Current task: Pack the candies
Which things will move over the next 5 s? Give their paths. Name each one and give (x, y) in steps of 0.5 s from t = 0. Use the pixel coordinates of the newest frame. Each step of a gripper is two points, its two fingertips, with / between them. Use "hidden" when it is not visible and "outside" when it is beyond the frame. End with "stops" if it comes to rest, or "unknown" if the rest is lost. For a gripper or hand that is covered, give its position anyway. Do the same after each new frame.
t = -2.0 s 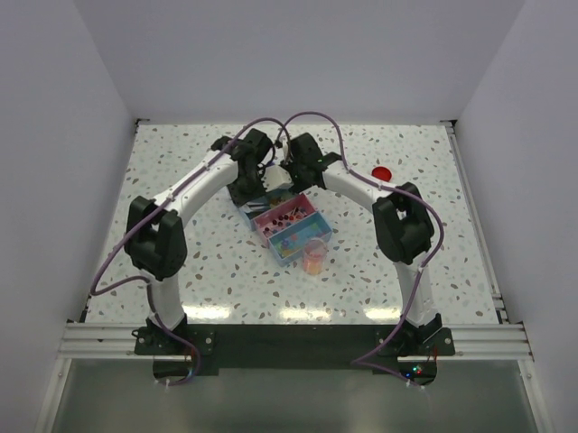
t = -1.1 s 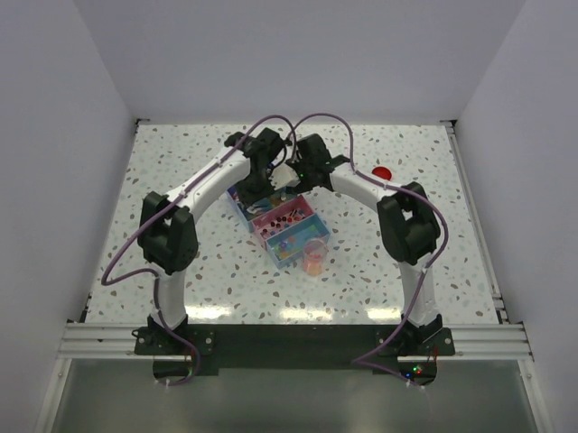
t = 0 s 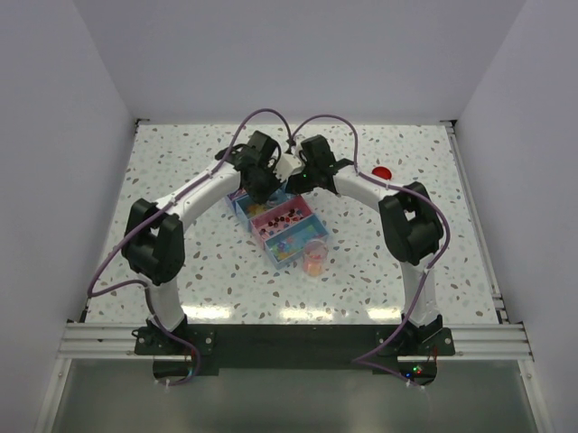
metal scoop: (272, 198) (271, 199) (270, 200) hidden hidden hidden hidden hidden hidden (273, 211) (276, 210)
robot's left gripper: (265, 200)/(267, 202) (263, 203)/(265, 206) (258, 206)/(259, 209) (243, 213)/(245, 216) (239, 213)/(241, 215) (236, 213)/(238, 216) (240, 216)/(241, 219) (249, 219)/(250, 222) (250, 225)/(252, 227) (253, 224)/(255, 226) (258, 221)/(260, 223)
robot's right gripper: (286, 191)/(286, 191) (280, 195)/(288, 192) (287, 195)/(288, 195) (287, 195)/(288, 195) (288, 196)/(289, 196) (288, 196)/(289, 196) (287, 197)/(287, 196) (286, 197)/(287, 197) (283, 198)/(287, 197) (276, 198)/(289, 196) (284, 203)/(304, 200)

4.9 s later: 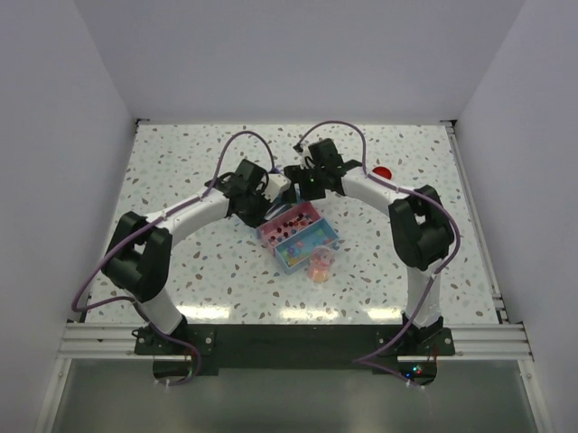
metal scoop: (275, 210) (276, 209) (278, 207) (280, 204) (282, 201) (282, 201) (275, 205) (277, 197) (278, 194) (279, 188) (280, 186)
robot's left gripper: (258, 221)/(260, 223) (259, 220)/(261, 222) (262, 220)/(264, 222) (267, 218)/(269, 219) (266, 214)/(268, 215) (267, 214)/(268, 216) (255, 213)/(257, 216) (259, 207)/(260, 209) (266, 203)/(267, 206) (250, 196)/(257, 209) (253, 187)/(259, 205)
robot's right gripper: (282, 202)/(300, 199) (305, 205)/(319, 200) (315, 213)/(315, 213) (317, 212)/(317, 211) (317, 211)/(318, 211) (318, 211)/(318, 211) (312, 214)/(323, 208) (301, 182)/(317, 181) (291, 186)/(296, 187) (296, 184)/(296, 184) (296, 181)/(296, 182)

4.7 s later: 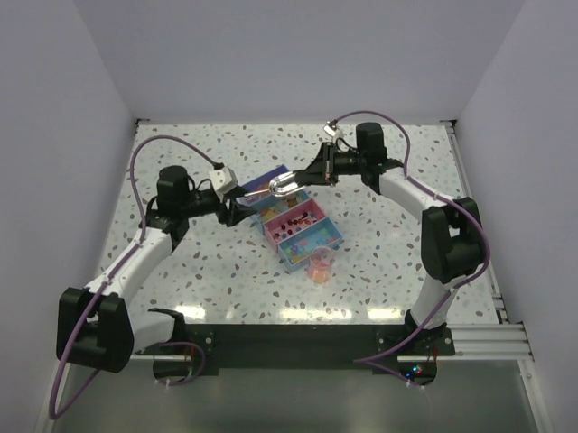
metal scoop: (280, 186) (280, 186) (280, 186) (280, 187) (267, 185) (257, 197) (256, 204) (257, 209) stops
robot's left gripper: (250, 193)/(257, 210) (255, 187)/(260, 203) (256, 186)/(260, 197) (260, 190)/(261, 193) (246, 190)/(248, 192) (243, 196)/(245, 199) (247, 200)/(249, 203) (254, 201)/(256, 204) stops
robot's right gripper: (296, 181)/(297, 181) (296, 181)/(296, 182) (295, 181)/(295, 181) (295, 182)/(295, 183) (303, 172)/(312, 173) (314, 184)/(326, 183) (309, 184)/(318, 182) (309, 194)/(318, 192) (317, 192)/(327, 190) (317, 211)/(321, 210) (317, 212)/(317, 212)

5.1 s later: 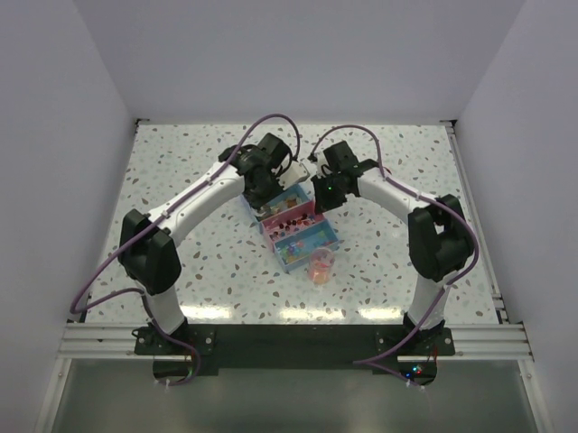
metal scoop: (261, 211) (283, 203) (284, 201) (279, 204) (277, 203) (275, 204) (274, 204) (285, 220) (298, 238) (310, 253) (315, 251)
robot's left gripper: (257, 204)/(259, 207) (267, 209)/(268, 211) (267, 213)/(269, 216) (260, 216)/(262, 219) (255, 216)/(257, 218) (252, 217)/(254, 219) (248, 214)/(250, 217) (265, 222)/(266, 226) (272, 243)/(272, 247) (275, 244)/(275, 248) (280, 244)/(279, 248)
robot's right gripper: (316, 212)/(317, 212) (316, 211)/(316, 211) (316, 211)/(316, 211) (314, 211)/(314, 211) (314, 211)/(315, 211) (312, 214)/(319, 210) (312, 201)/(333, 195) (338, 201)/(363, 198) (341, 206)/(367, 204) stops

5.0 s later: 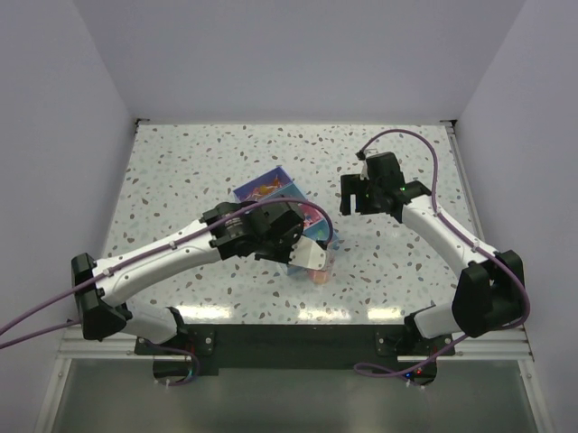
blue and pink compartment candy tray: (287, 218) (287, 218) (287, 218) (287, 218) (287, 218) (287, 219) (282, 223) (272, 233) stops
metal scoop: (315, 251) hidden hidden hidden (262, 208) (261, 209) (253, 215) (241, 224) (243, 227) (247, 227) (249, 226)
robot's left gripper: (280, 244)/(279, 248) (280, 242)/(279, 247) (262, 217)/(262, 221) (243, 208)/(245, 211) (246, 207)/(248, 210) (245, 209)/(247, 212) (233, 215)/(235, 218) (220, 224)/(221, 228) (223, 223)/(225, 226) (231, 223)/(232, 226) (238, 224)/(240, 228)
robot's right gripper: (341, 208)/(367, 206) (342, 208)/(368, 206) (333, 204)/(357, 201) (317, 191)/(335, 188) (308, 199)/(322, 196) (308, 210)/(313, 208) (308, 214)/(308, 214) (298, 224)/(299, 224) stops

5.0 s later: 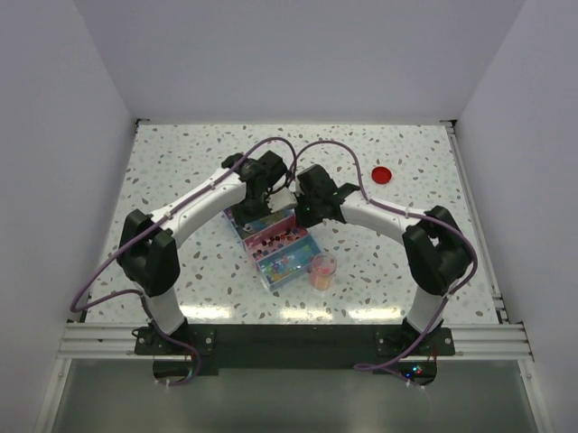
metal scoop: (248, 226) (250, 226) hidden (259, 221) (259, 221) (258, 222) (259, 221) (260, 221) (266, 217) stops
robot's left gripper: (238, 224)/(240, 228) (234, 237)/(236, 240) (239, 238)/(241, 240) (248, 224)/(250, 226) (245, 224)/(246, 227) (240, 227)/(242, 229) (247, 229)/(249, 232) (249, 230)/(251, 233) (248, 223)/(250, 225) (246, 223)/(248, 226) (250, 221)/(252, 224)

